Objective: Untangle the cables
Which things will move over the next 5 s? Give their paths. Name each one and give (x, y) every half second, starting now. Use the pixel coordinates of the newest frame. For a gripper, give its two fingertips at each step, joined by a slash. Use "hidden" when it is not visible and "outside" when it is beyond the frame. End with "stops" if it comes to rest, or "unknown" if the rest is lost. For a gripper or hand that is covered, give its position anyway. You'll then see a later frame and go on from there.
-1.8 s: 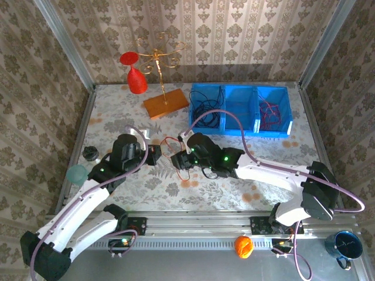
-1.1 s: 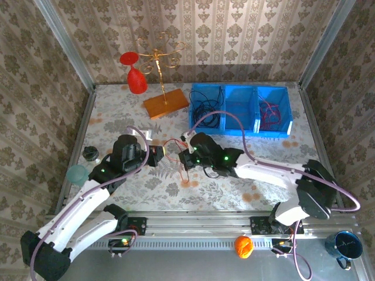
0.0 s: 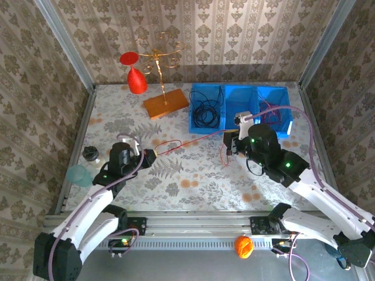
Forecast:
red cable: (195, 146) (235, 144) (223, 146) (204, 153) (199, 157) (197, 158) (205, 157) (212, 155) (229, 132) (254, 110) (269, 114)
robot's left gripper: (154, 152)/(155, 152) (147, 158)/(148, 158) (161, 155)/(172, 154) (178, 153)/(189, 155) (190, 154)/(200, 154) (194, 154)/(196, 154) (191, 157)/(192, 157) (195, 155)/(205, 156) (192, 153)/(204, 155) (169, 156)/(184, 156) (169, 158)/(184, 158)
robot's right gripper: (226, 131)/(227, 131) (245, 125)/(245, 125) (235, 125)/(235, 125) (215, 135)/(215, 135) (201, 141)/(201, 141) (204, 139)/(205, 139) (228, 130)/(228, 130) (221, 135)/(221, 135) (229, 124)/(229, 124) (277, 76)/(278, 77) (287, 85)/(287, 85)

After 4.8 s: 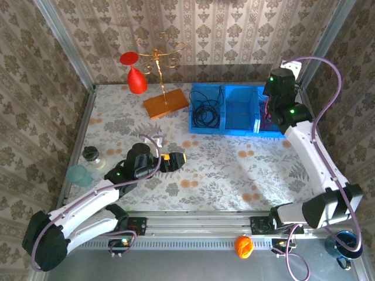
red cable: (269, 111) (270, 119) stops
robot's left gripper: (169, 156)/(184, 156) (170, 159)/(185, 159) (169, 159)/(184, 158) (168, 154)/(183, 153) (148, 135)/(169, 137) (131, 140)/(154, 142) (110, 137)/(132, 136) (114, 133)/(134, 133) stops
robot's right gripper: (284, 79)/(285, 79) (282, 88)/(282, 88) (275, 95)/(276, 95) (266, 98)/(279, 102) (261, 106)/(284, 113) (249, 133)/(272, 135) (243, 144)/(266, 137) (249, 142)/(270, 138) (256, 128)/(277, 128) (252, 127)/(272, 127) (252, 128)/(272, 128)

